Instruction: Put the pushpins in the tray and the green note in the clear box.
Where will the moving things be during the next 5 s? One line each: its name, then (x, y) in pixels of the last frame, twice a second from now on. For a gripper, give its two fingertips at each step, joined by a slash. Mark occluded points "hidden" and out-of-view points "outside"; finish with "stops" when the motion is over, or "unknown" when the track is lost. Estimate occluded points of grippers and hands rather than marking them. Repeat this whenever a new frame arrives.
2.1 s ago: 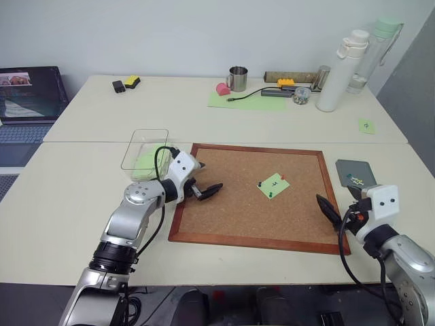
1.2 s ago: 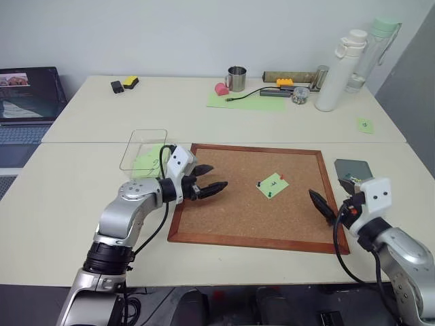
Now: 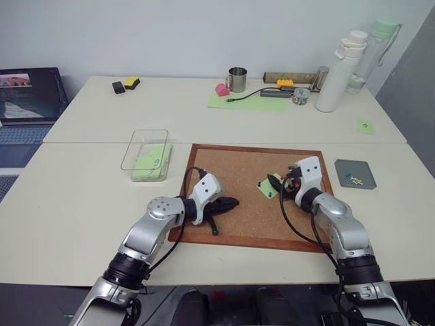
red pushpin: (282, 177) (281, 172) (279, 166) (277, 160) hidden hidden hidden (351, 172) (347, 168) stops
green pushpin: (271, 194) (270, 194) (269, 193) (268, 193) (266, 193) (265, 193) (265, 193) (265, 193) hidden hidden (260, 180)
right gripper: (267, 175)/(287, 175) (271, 170)/(284, 170) (273, 164)/(282, 163) (276, 159)/(279, 157) (317, 163)/(322, 159) (348, 168)/(352, 163) (330, 166)/(333, 161) (263, 190)/(271, 182) (256, 191)/(264, 184) (258, 190)/(262, 186) (259, 180)/(262, 177)

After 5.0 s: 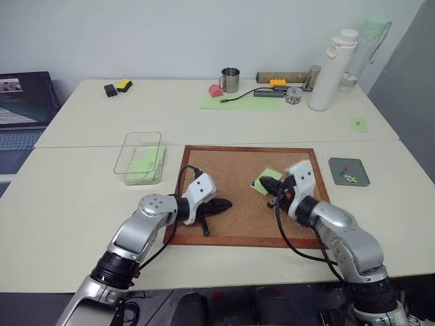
green pushpin: (260, 180) (321, 161) hidden hidden hidden hidden (356, 176) (356, 176) (356, 176) (356, 176) (360, 177)
dark blue pushpin: (253, 183) (255, 183) (254, 183) (254, 183) (253, 183) (252, 183) (252, 183) (252, 183) (249, 177) (246, 171) (250, 177)
right gripper: (259, 179)/(262, 177) (319, 160)/(322, 157) (342, 161)/(345, 158) (345, 164)/(347, 161) (346, 168)/(352, 164) (331, 170)/(340, 164) (276, 172)/(286, 164) (247, 182)/(256, 175) (246, 176)/(251, 171) (244, 171)/(247, 168) (248, 177)/(251, 173)

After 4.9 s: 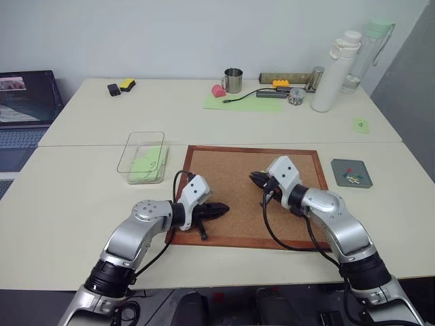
dark blue pushpin: (250, 176) (249, 180) (245, 183) (231, 185) (244, 167) (246, 159) (239, 158) (238, 158) (244, 158) (323, 149) hidden
green note: (266, 179) (264, 174) (260, 171) (234, 192) (248, 177) (249, 170) (241, 169) (242, 174) (240, 174) (255, 179) (274, 191)
left gripper: (229, 206)/(230, 209) (239, 182)/(240, 184) (247, 164)/(248, 166) (252, 163)/(253, 165) (232, 161)/(234, 164) (234, 165)/(250, 182) (238, 159)/(258, 177) (252, 172)/(254, 174) (246, 172)/(247, 174) (262, 179)/(263, 181) (282, 192)/(282, 194)
right gripper: (249, 176)/(251, 173) (247, 181)/(248, 177) (243, 186)/(244, 181) (231, 187)/(231, 183) (243, 169)/(244, 164) (244, 160)/(246, 155) (237, 159)/(238, 154) (237, 159)/(238, 154) (242, 158)/(243, 154) (322, 150)/(324, 147) (351, 165)/(355, 163)

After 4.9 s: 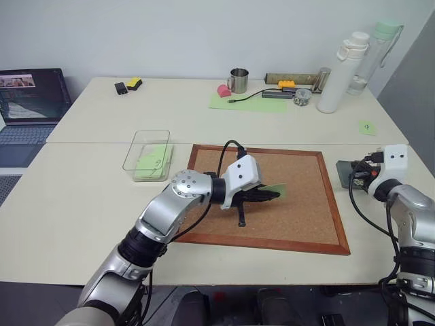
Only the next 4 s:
green note: (272, 192) (281, 188) (282, 185) (280, 184) (240, 150) (172, 141) (147, 146) (153, 152) (158, 158)
left gripper: (279, 193)/(280, 195) (288, 189)/(289, 192) (290, 187)/(290, 189) (287, 186)/(288, 188) (248, 151)/(248, 153) (179, 140)/(180, 142) (164, 143)/(168, 149) (193, 146)/(202, 162) (221, 149)/(236, 175)
right gripper: (351, 164)/(355, 162) (351, 168)/(354, 165) (349, 168)/(355, 167) (342, 168)/(362, 167) (323, 157)/(345, 148) (284, 165)/(301, 146) (271, 174)/(286, 151) (282, 182)/(298, 160) (294, 191)/(310, 169)

